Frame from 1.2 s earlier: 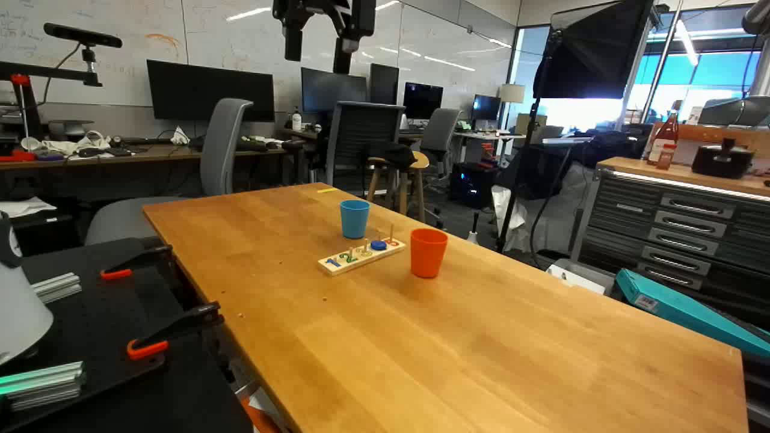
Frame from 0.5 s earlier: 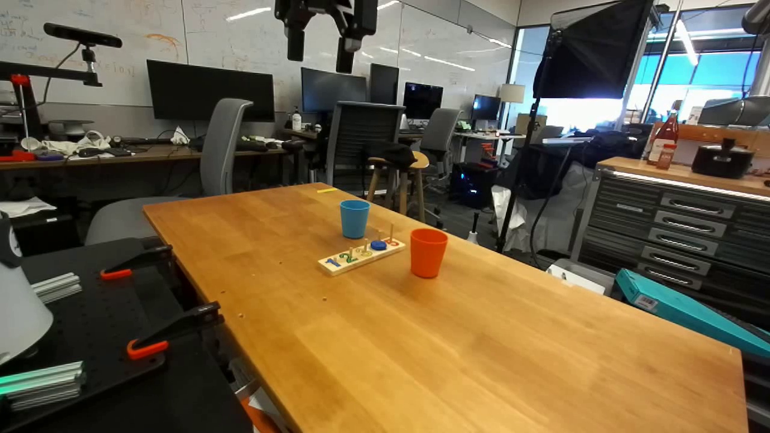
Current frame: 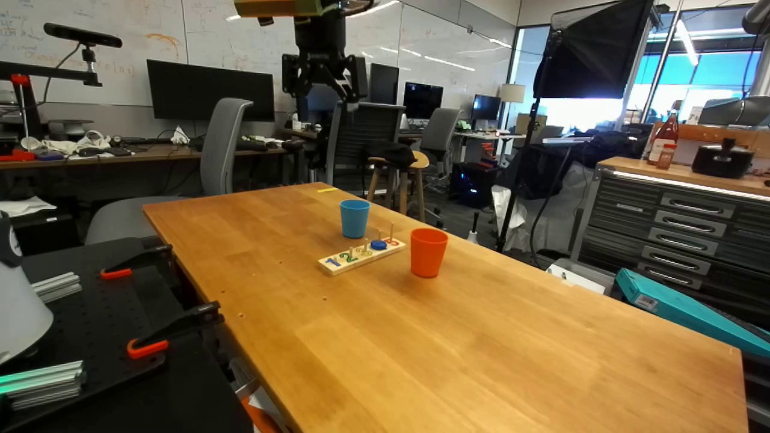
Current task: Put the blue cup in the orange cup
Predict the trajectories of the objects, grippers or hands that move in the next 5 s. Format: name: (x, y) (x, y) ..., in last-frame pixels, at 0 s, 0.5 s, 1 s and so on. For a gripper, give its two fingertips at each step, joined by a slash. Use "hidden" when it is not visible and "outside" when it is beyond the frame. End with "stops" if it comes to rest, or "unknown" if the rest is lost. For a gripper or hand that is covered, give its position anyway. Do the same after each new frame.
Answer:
blue cup: (354, 219) (354, 219) (354, 219) (354, 219) (354, 219) (359, 217) (371, 208) (405, 194) (437, 203) (436, 210) (433, 214)
gripper: (347, 128)/(306, 123) (333, 177)/(298, 174) (347, 190)/(315, 189) (352, 200)/(324, 198) (351, 218)/(332, 217) (351, 216)/(349, 216) (359, 207)/(358, 207) (397, 192)/(395, 193) (428, 204)/(426, 204) (424, 214)/(422, 214) (423, 214)/(421, 214)

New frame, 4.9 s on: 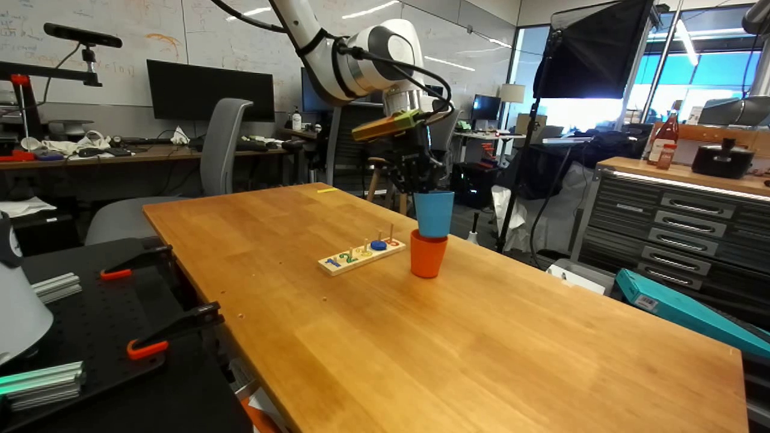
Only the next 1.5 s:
blue cup: (433, 213) (432, 219) (431, 243) (431, 243)
gripper: (423, 214)/(421, 214) (426, 214)/(417, 215) (434, 210)/(404, 211) (416, 194)/(383, 191)

